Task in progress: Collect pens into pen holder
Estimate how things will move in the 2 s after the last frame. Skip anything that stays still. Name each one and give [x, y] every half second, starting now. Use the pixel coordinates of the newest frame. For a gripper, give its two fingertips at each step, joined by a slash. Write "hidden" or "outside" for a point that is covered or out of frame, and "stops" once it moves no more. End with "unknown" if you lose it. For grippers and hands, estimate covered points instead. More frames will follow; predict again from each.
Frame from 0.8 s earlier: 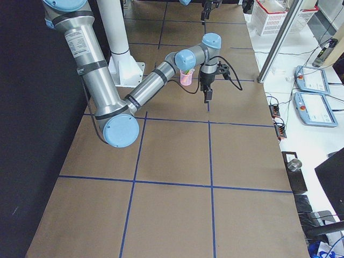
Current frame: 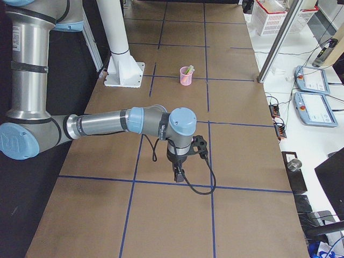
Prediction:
robot's left gripper: outside/[194, 2] outside/[188, 2] outside/[185, 2] stops
robot's right gripper: [173, 159]/[178, 178] [170, 169]/[172, 189] [173, 173]/[174, 192] stops

